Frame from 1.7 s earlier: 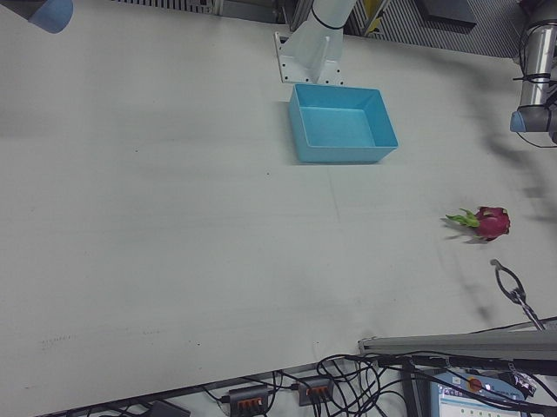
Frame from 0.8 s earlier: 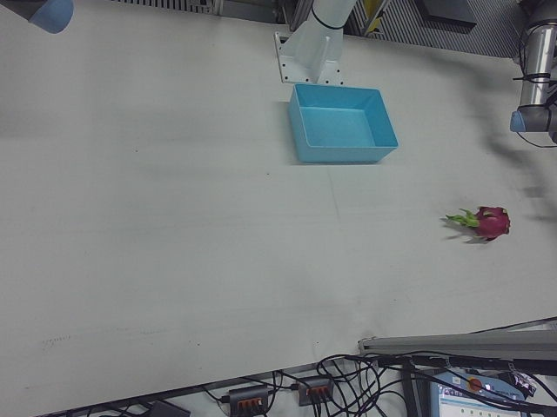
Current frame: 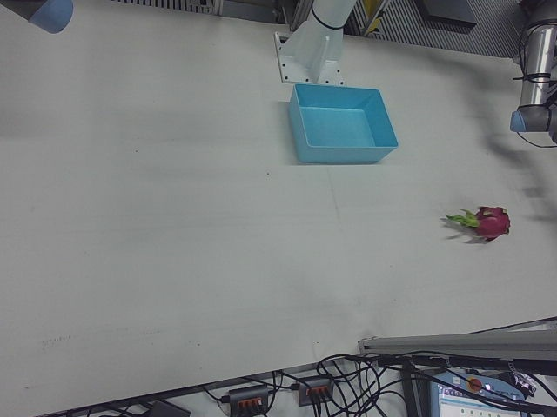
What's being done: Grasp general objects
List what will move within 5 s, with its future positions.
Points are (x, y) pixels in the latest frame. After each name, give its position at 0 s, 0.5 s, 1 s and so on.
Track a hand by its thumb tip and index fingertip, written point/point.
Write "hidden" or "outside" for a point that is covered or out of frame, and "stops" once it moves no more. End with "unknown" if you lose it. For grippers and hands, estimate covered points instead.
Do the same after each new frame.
five-fingered robot hand: outside outside outside outside (484, 192)/(520, 249) (472, 196)/(503, 255) (469, 196)/(498, 254) (468, 198)/(500, 256) (466, 202)/(502, 258) (465, 204)/(499, 255) (465, 203)/(489, 245)

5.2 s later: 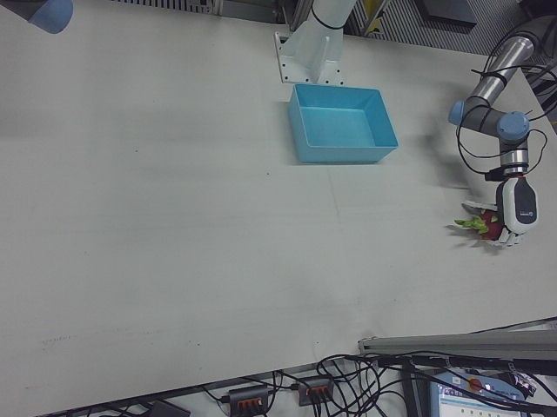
dragon fruit: (490, 225) (507, 220) (519, 201) (531, 182) (504, 145) (447, 106) (418, 90) (406, 84) (396, 79) stops
five-fingered robot hand: (465, 202)/(486, 242) (477, 197)/(504, 237) (496, 173)/(517, 217) (514, 148)/(530, 197) (491, 116)/(493, 157) (445, 86)/(429, 113) (420, 76)/(399, 94) (408, 74)/(388, 85) (399, 72)/(378, 78) (400, 72)/(381, 79) (401, 72)/(384, 80)

